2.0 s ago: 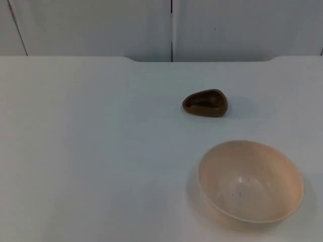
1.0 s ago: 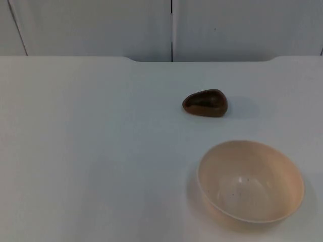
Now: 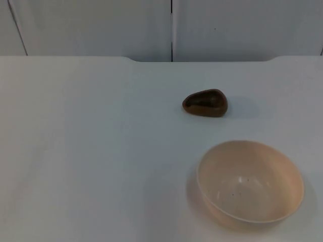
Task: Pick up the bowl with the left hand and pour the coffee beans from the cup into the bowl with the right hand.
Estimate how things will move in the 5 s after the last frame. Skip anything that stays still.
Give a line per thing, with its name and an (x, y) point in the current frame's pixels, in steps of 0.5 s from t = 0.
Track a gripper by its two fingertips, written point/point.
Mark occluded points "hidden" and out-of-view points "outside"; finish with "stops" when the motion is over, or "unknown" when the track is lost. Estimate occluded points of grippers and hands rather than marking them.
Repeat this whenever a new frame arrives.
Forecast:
beige bowl: (251, 183) (251, 183) (251, 183) (251, 183) (251, 183) (250, 183) (250, 184) (237, 184) (217, 167) (178, 151) (158, 147)
robot's left gripper: outside (47, 86)/(99, 86) (116, 124)/(167, 132) (134, 132)/(184, 136) (149, 158)/(198, 160) (165, 178)/(214, 176) (170, 195)/(217, 192) (187, 190)/(198, 189) (183, 176)/(183, 176) (135, 149)/(136, 149) (107, 144)/(108, 144)

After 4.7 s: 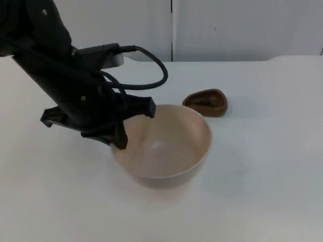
beige bowl: (161, 145) (156, 148) (150, 151) (146, 154) (147, 152) (150, 149) stops
robot's left gripper: (122, 145)/(122, 145) (102, 143)/(102, 143) (107, 142)/(108, 143) (110, 139)/(110, 139) (111, 138)/(111, 138) stops
robot's right gripper: outside outside outside outside outside outside outside (256, 60)/(305, 62) (226, 76)/(269, 76) (213, 90)/(251, 90) (216, 106)/(251, 106)

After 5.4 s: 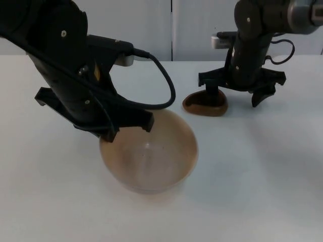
brown wooden cup: (206, 103) (206, 102) (203, 98) (215, 84) (244, 57) (282, 41) (301, 65) (276, 73) (221, 67) (207, 55) (207, 43)
coffee beans: (202, 103) (202, 101) (200, 96) (211, 82) (239, 56) (276, 40) (293, 65) (265, 75) (211, 71) (194, 61) (194, 51)
robot's right gripper: (216, 104)/(246, 104) (218, 101)/(232, 101) (216, 100)/(220, 101) (228, 81)/(232, 81) (253, 36)/(257, 35) (296, 32)/(302, 30) outside (289, 64)/(294, 61) (225, 54)/(230, 51) (215, 34)/(219, 29) (212, 14)/(215, 8)

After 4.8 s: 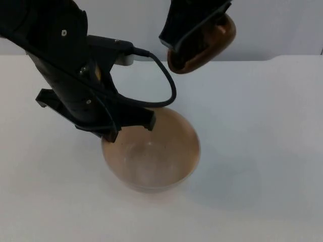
brown wooden cup: (202, 43) (215, 42) (202, 36) (194, 40) (193, 40) (197, 42) (202, 46) (207, 49) (219, 68) (211, 90) (223, 83)
coffee beans: (188, 51) (203, 51) (191, 49) (184, 59) (158, 149) (152, 173) (151, 175) stops
robot's right gripper: (210, 19)/(214, 13) (219, 17)/(222, 11) (201, 8)/(204, 1) (188, 17)/(190, 10) (188, 10)/(189, 3) (188, 11)/(190, 4) (196, 28)/(198, 21) (203, 14)/(205, 7) (232, 52)/(236, 46) (225, 77)/(230, 74) (239, 78)/(244, 76)

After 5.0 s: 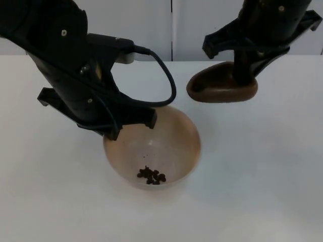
beige bowl: (152, 147) (150, 149) (149, 160) (149, 165) stops
brown wooden cup: (223, 83) (260, 84) (293, 127) (304, 149) (302, 157) (301, 160) stops
coffee beans: (151, 176) (148, 178) (149, 188) (151, 192) (151, 193) (152, 192) (154, 192) stops
robot's left gripper: (115, 135)/(116, 135) (113, 137)/(114, 137) (111, 146)/(112, 146) (114, 158)/(115, 158) (114, 158)/(114, 158) (113, 157)/(115, 158) (92, 150)/(131, 160) (85, 77)/(130, 87) outside outside outside
robot's right gripper: (239, 78)/(244, 76) (275, 79)/(280, 78) (312, 134)/(317, 134) (322, 141)/outside (319, 158)/outside (314, 156)/outside (304, 155)/outside outside outside outside outside

